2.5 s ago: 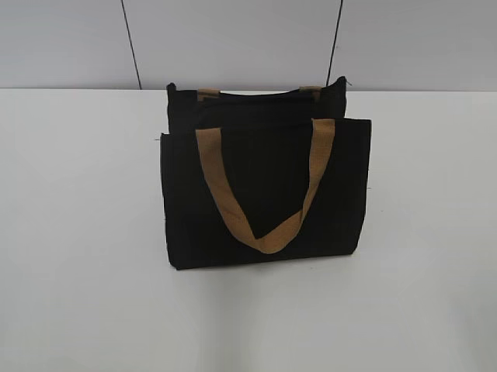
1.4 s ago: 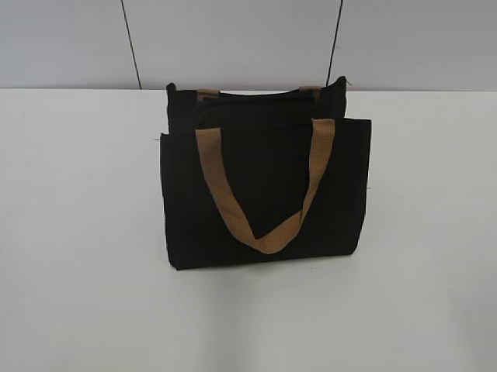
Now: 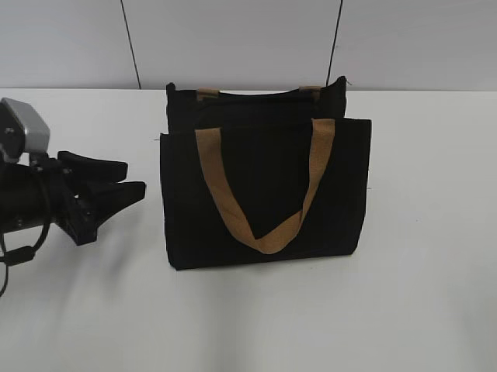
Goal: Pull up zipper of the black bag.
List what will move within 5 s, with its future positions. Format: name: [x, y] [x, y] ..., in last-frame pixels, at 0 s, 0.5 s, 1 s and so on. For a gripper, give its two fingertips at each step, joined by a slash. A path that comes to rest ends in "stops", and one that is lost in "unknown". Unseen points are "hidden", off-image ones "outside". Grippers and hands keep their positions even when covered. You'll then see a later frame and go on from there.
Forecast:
robot's left gripper: [124, 169]/[139, 186] [168, 172]/[176, 188] [196, 181]/[199, 189] [180, 165]/[180, 166] [139, 92]/[140, 94] [127, 62]/[128, 64] [126, 57]/[127, 58] [125, 62]/[126, 63] [125, 62]/[126, 63] [127, 61]/[129, 63] [131, 60]/[132, 62]
robot's right gripper: outside outside outside outside outside outside outside [279, 104]/[319, 81] [161, 117]/[182, 105] [151, 122]/[169, 113] [152, 114]/[168, 110]

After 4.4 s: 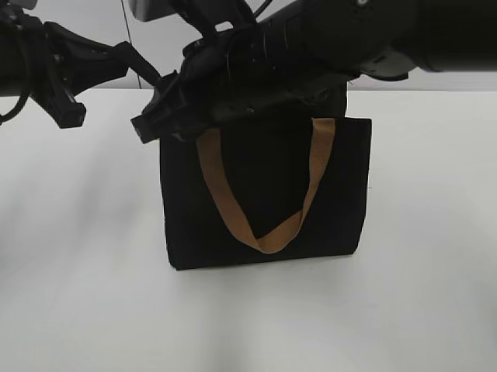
black tote bag with brown handles: [264, 177] [264, 177] [263, 178] [260, 179] [257, 181] [256, 183] stops
robot's left gripper: [126, 62]/[127, 63] [130, 61]/[131, 62] [131, 60]/[132, 62] [110, 86]/[111, 87] [92, 84]/[93, 85] [97, 106]/[98, 106] [91, 109]/[93, 110] [94, 115]/[95, 116] [67, 106]/[96, 117] [63, 72]/[103, 79] [23, 126]/[71, 141]
robot's right gripper: [151, 120]/[169, 109] [150, 117]/[169, 111] [155, 112]/[161, 111] [142, 104]/[148, 103] [189, 120]/[194, 120] [258, 111]/[258, 111] [326, 111]/[326, 111] [346, 118]/[346, 118] [356, 93]/[388, 80] [412, 42]/[452, 24] [473, 120]/outside

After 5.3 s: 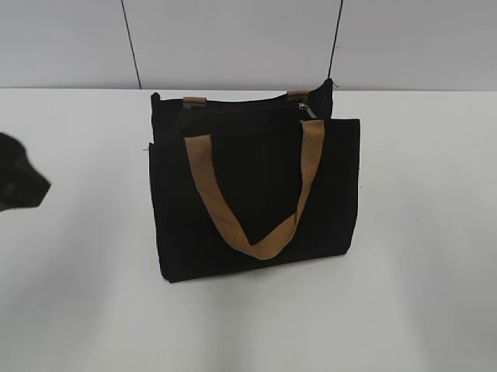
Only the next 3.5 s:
robot's left gripper: outside/[40, 197] outside stops

